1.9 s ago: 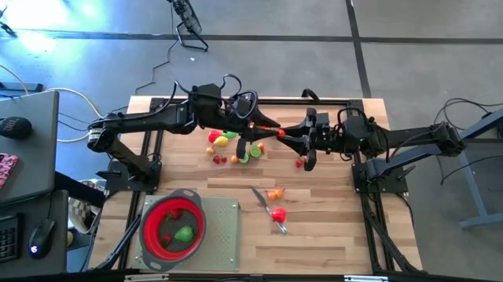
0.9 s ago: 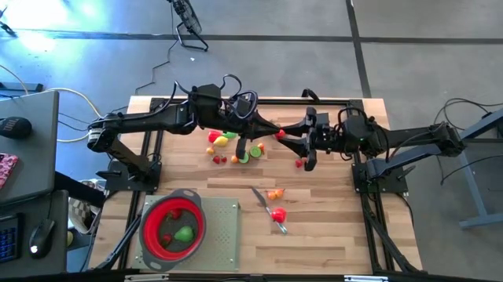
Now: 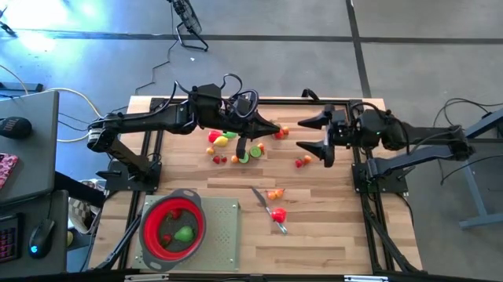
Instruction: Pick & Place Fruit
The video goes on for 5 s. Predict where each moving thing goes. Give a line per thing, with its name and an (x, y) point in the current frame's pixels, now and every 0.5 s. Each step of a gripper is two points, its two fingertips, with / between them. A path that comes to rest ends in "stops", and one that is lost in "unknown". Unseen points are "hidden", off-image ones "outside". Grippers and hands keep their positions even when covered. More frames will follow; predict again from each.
small red-orange fruit: (278, 133) (277, 133) (263, 140) (244, 160) (216, 187) (184, 214) (183, 217) (181, 221) stops
robot's left gripper: (279, 129)/(279, 129) (279, 128)/(279, 128) (270, 128)/(270, 128) (245, 157)/(245, 157) (223, 190)/(223, 190) (191, 209)/(191, 209) (183, 219)/(183, 219) (180, 222)/(181, 226) (179, 219)/(181, 226) (211, 192)/(212, 198) (233, 134)/(235, 140)
robot's right gripper: (296, 143)/(297, 125) (297, 144)/(300, 129) (297, 143)/(297, 136) (290, 133)/(290, 132) (279, 138)/(279, 137) (278, 136)/(278, 135) (278, 136)/(278, 136) (278, 136)/(278, 136) (278, 136)/(278, 136) (279, 137)/(279, 137) (290, 141)/(290, 141)

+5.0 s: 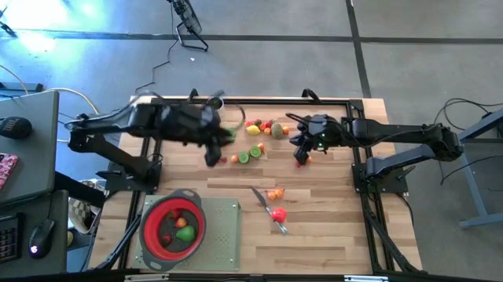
robot's left gripper: (233, 134)/(235, 140) (229, 126)/(230, 126) (247, 133)/(247, 133) (264, 143)/(264, 143) (253, 149)/(253, 149) (227, 150)/(227, 150) (216, 148)/(216, 148) stops
robot's right gripper: (290, 141)/(290, 141) (292, 142)/(293, 141) (293, 137)/(294, 136) (295, 131)/(295, 130) (292, 128)/(292, 127) (293, 124)/(293, 124) (304, 128)/(305, 128) (307, 133)/(307, 133) (301, 146)/(309, 145) (299, 155)/(308, 152) (299, 155)/(305, 152)

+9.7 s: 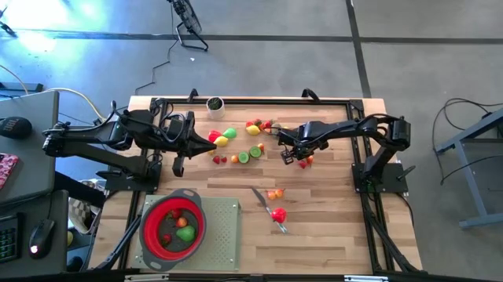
red strawberry with green top: (303, 163) (297, 158) (287, 146) (270, 127) (266, 121) (263, 124) (259, 127) (258, 134) (258, 137) (256, 137) (252, 136)
robot's left gripper: (216, 146)/(216, 146) (217, 146)/(217, 146) (217, 146)/(217, 146) (218, 147)/(218, 147) (221, 137)/(221, 145) (226, 133)/(226, 150) (242, 128)/(244, 146) (245, 125)/(248, 141) (254, 131)/(256, 147) stops
robot's right gripper: (302, 154)/(302, 154) (298, 153)/(298, 153) (286, 139)/(286, 139) (273, 118)/(273, 118) (269, 111)/(269, 111) (264, 112)/(264, 112) (264, 120)/(264, 120) (263, 128)/(263, 128) (263, 130)/(263, 129) (259, 131)/(259, 131) (256, 130)/(256, 129)

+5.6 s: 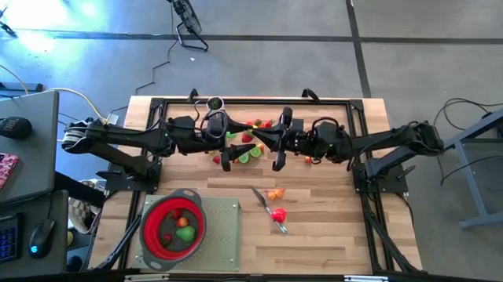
red strawberry with green top: (248, 136) (248, 137) (248, 137) (248, 136) (248, 136) (248, 136) (248, 136) (234, 128) (213, 140) (202, 179) (182, 199)
robot's left gripper: (254, 128)/(256, 145) (254, 128)/(256, 145) (254, 129)/(256, 144) (254, 132)/(256, 141) (254, 133)/(256, 141) (254, 132)/(256, 141) (254, 133)/(256, 141) (242, 124)/(243, 133) (220, 139)/(216, 144) (211, 184)/(207, 189) (185, 221)/(182, 227)
robot's right gripper: (253, 130)/(253, 130) (252, 132)/(252, 131) (252, 131)/(252, 131) (252, 131)/(252, 130) (252, 130)/(252, 130) (253, 130)/(253, 130) (253, 134)/(255, 127) (267, 126)/(271, 114) (269, 116)/(275, 106) (270, 113)/(277, 103) (267, 120)/(272, 113)

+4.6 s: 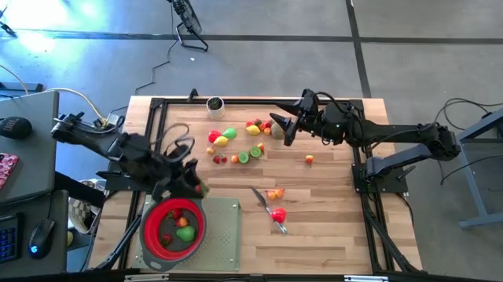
red strawberry with green top: (200, 188) (178, 202) (166, 210) (169, 215) (166, 225) (164, 227) stops
robot's left gripper: (207, 193)/(202, 199) (179, 225)/(176, 230) (171, 201)/(171, 209) (175, 216)/(176, 225) (172, 211)/(175, 225) (171, 213)/(174, 228) (181, 209)/(185, 224) (222, 175)/(220, 192) (233, 122)/(237, 139) stops
robot's right gripper: (270, 114)/(276, 105) (264, 124)/(269, 117) (258, 135)/(263, 126) (258, 132)/(263, 123) (258, 133)/(263, 124) (262, 130)/(266, 121) (271, 125)/(275, 116) (277, 126)/(281, 117) (286, 136)/(292, 129) (297, 137)/(306, 134) (305, 152)/(315, 150)

